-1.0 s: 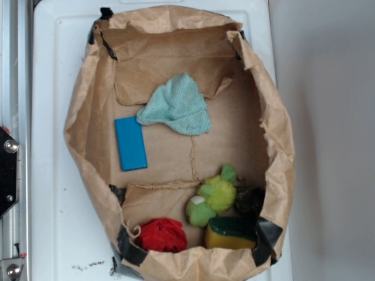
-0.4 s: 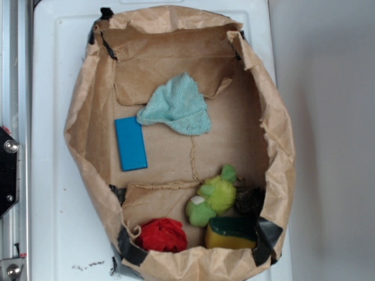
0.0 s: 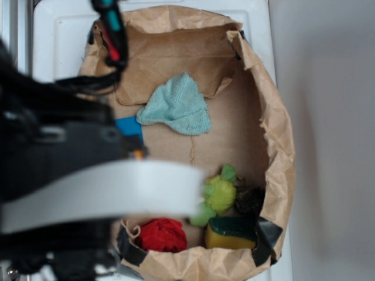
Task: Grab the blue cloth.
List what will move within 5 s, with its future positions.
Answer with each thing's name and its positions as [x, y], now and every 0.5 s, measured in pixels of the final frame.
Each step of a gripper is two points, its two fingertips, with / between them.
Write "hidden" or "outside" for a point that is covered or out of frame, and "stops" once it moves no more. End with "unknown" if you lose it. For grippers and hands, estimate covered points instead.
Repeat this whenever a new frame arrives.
robot's right gripper: [101, 133]/[110, 223] [156, 93]/[203, 154] [138, 81]/[209, 100] [138, 81]/[209, 99] [173, 84]/[238, 98] [174, 80]/[231, 93] [124, 79]/[174, 102] [103, 89]/[151, 115] [115, 79]/[165, 103] [118, 77]/[168, 101] [124, 76]/[175, 98]

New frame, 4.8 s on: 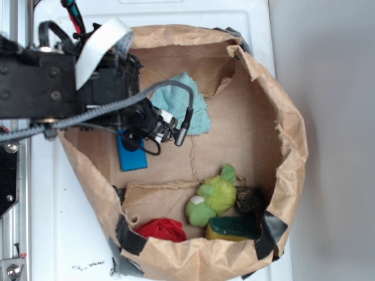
light blue cloth: [177, 107] [177, 107] [177, 107] [177, 107] [177, 107] [177, 108] [172, 113] [165, 125] [152, 129] [137, 132] [128, 154]
robot's right gripper: [123, 76]/[175, 98] [127, 77]/[178, 100] [186, 74]/[237, 96] [192, 75]/[240, 97] [180, 76]/[225, 99] [181, 80]/[219, 99] [188, 89]/[203, 97] [187, 92]/[199, 102] [187, 87]/[196, 102] [174, 105]/[180, 122] [171, 130]/[176, 149]

